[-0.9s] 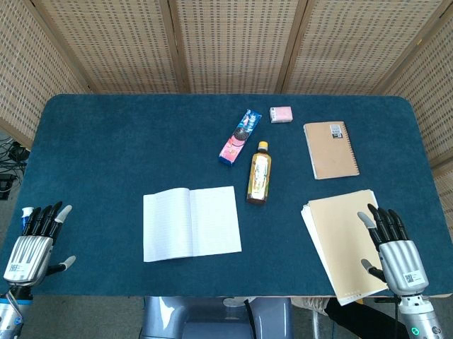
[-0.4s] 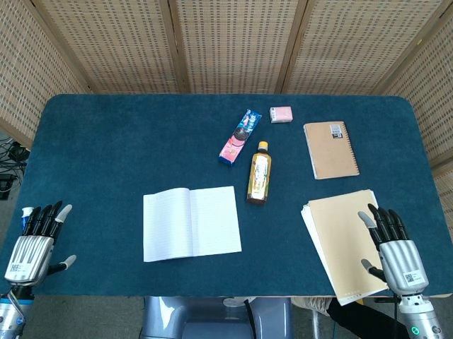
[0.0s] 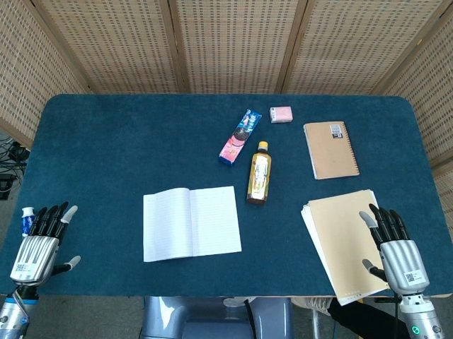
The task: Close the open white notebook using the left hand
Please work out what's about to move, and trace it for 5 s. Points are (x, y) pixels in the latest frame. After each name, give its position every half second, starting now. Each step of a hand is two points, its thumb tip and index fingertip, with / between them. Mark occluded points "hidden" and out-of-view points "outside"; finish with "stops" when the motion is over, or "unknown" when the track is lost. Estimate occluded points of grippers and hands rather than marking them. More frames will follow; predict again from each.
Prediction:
white notebook with yellow stripe: (192, 223) (192, 223) (192, 223) (192, 223) (192, 223) (192, 223) (191, 220) (191, 216) (197, 213) (207, 217) (211, 219)
left robot hand: (79, 258)/(76, 207) (116, 260)/(123, 214) (144, 260)/(156, 219) (157, 262)/(170, 224) (161, 263)/(175, 227) (161, 262)/(175, 226) (159, 255)/(173, 222) (160, 248)/(173, 217) (164, 240)/(179, 210) (176, 235)/(192, 206) (146, 240)/(160, 204)
right robot hand: (364, 261)/(360, 212) (367, 259)/(365, 210) (369, 258)/(369, 208) (369, 258)/(370, 208) (369, 258)/(369, 208) (368, 257)/(369, 208) (367, 257)/(369, 208) (367, 257)/(369, 208) (368, 256)/(372, 206) stops

